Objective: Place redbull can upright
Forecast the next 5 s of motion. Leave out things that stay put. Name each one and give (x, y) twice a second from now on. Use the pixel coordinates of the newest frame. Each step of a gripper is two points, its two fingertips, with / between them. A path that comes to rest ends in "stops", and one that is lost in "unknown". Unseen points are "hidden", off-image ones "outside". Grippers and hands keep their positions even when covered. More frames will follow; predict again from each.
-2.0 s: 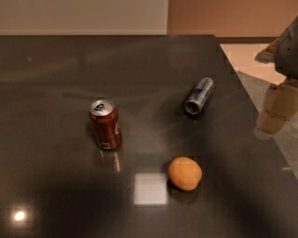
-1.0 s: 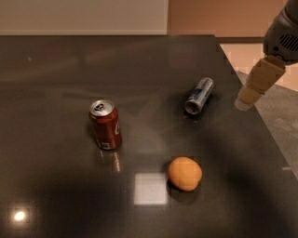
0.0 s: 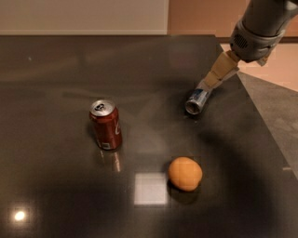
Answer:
robot gripper: (201, 89)/(262, 64) (189, 78)/(249, 68) (182, 75)/(240, 73) (181, 73)/(239, 75) (180, 72)/(239, 78) (180, 70)/(237, 81) (179, 72)/(235, 86) (175, 76)/(231, 91) (175, 80)/(226, 95) (178, 83)/(219, 96) (184, 84)/(212, 94)

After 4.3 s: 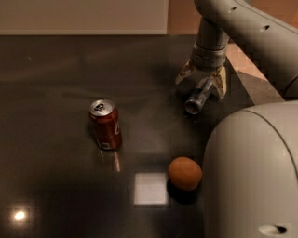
blue and silver Red Bull can: (199, 96) (197, 93) (195, 91) (190, 84) (188, 78) (187, 73) (186, 68) (185, 64) stops
robot gripper: (176, 83)/(222, 97) (182, 84)/(214, 95) (187, 85)/(207, 93) (180, 79)/(202, 84) (176, 73)/(196, 74) (174, 67)/(191, 66) (174, 64)/(186, 59) (173, 61)/(182, 54) (172, 59)/(179, 51) (175, 60)/(181, 51) (178, 60)/(182, 51)

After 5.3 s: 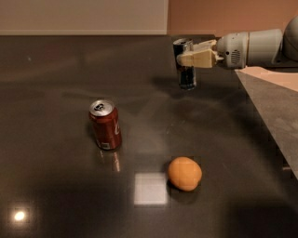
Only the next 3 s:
blue and silver Red Bull can: (185, 64) (187, 68) (189, 72) (189, 73) (189, 74) (190, 75) (191, 76)
robot gripper: (179, 60)/(183, 51) (182, 64)/(186, 55) (185, 68)/(189, 59) (185, 70)/(189, 61) (186, 72)/(190, 62) (186, 73)/(191, 64) (189, 74)/(192, 65)

